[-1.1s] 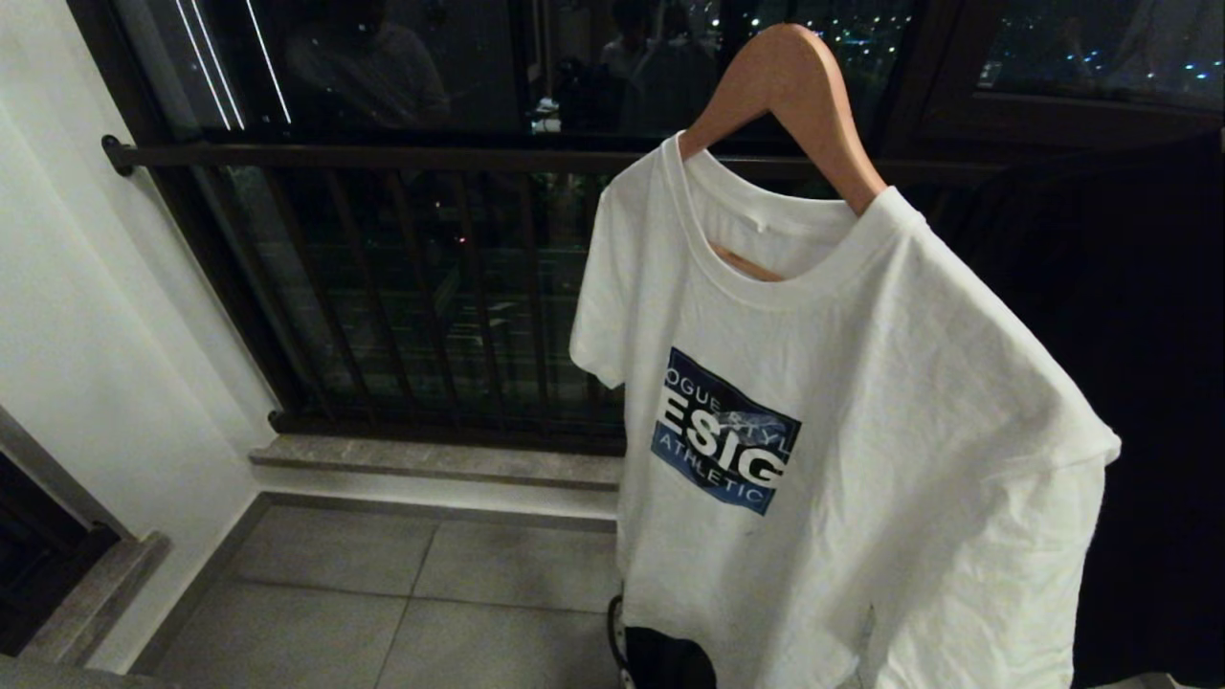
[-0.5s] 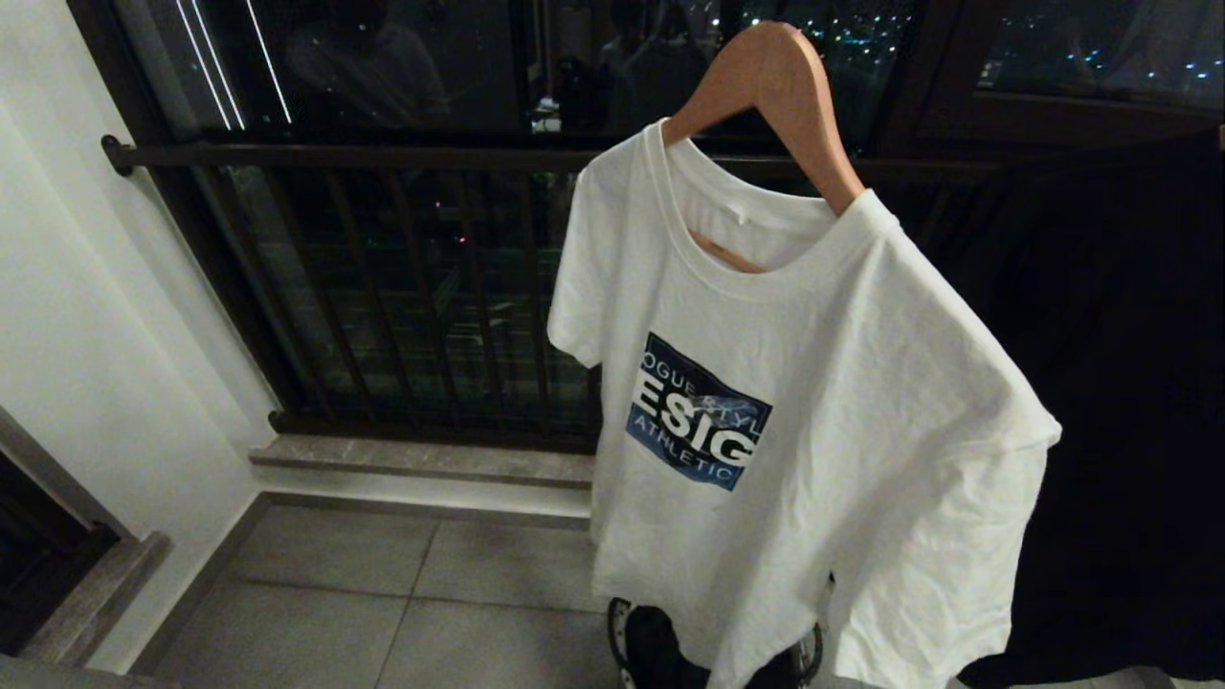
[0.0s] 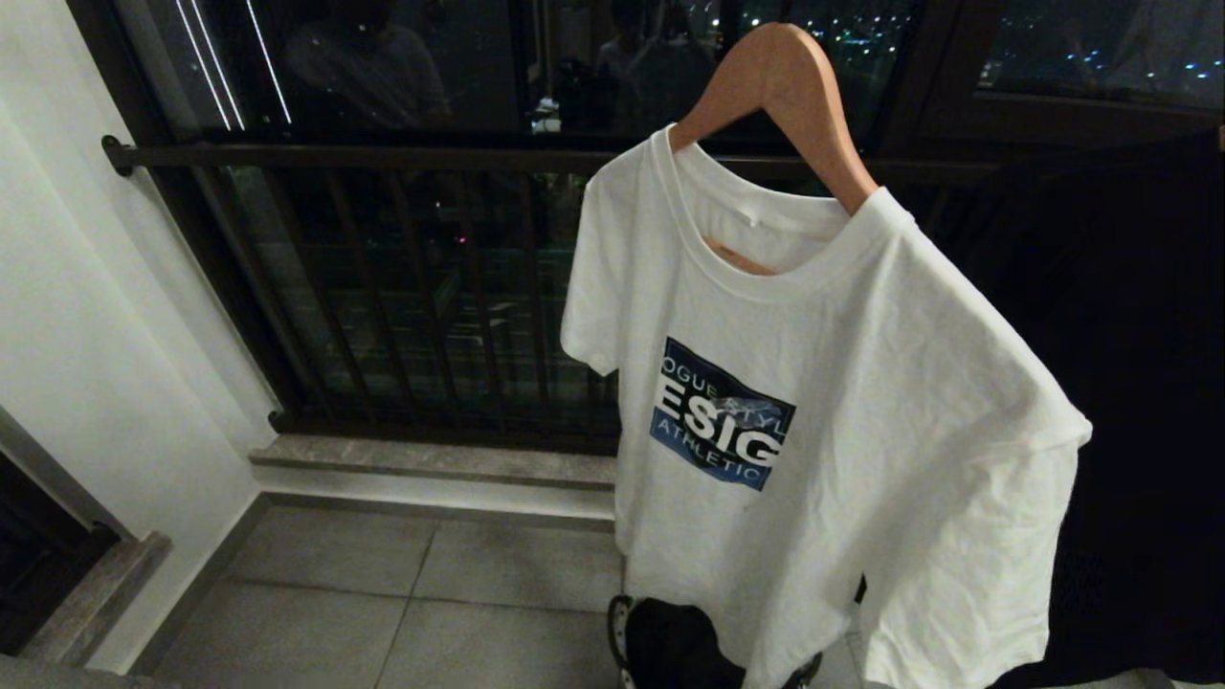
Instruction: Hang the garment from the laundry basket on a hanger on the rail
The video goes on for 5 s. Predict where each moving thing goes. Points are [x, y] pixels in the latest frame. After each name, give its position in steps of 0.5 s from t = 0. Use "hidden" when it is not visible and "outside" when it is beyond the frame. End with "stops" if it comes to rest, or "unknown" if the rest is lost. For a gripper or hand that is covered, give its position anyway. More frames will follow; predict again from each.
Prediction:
white printed T-shirt: [800, 429] [802, 434] [744, 428] [675, 426] [657, 429] [639, 432] [599, 436] [515, 444] [490, 439] [467, 433] [450, 433]
wooden hanger: [790, 172] [785, 175] [718, 175] [639, 173] [621, 174] [602, 176] [560, 175] [477, 172] [460, 174] [447, 176] [442, 178]

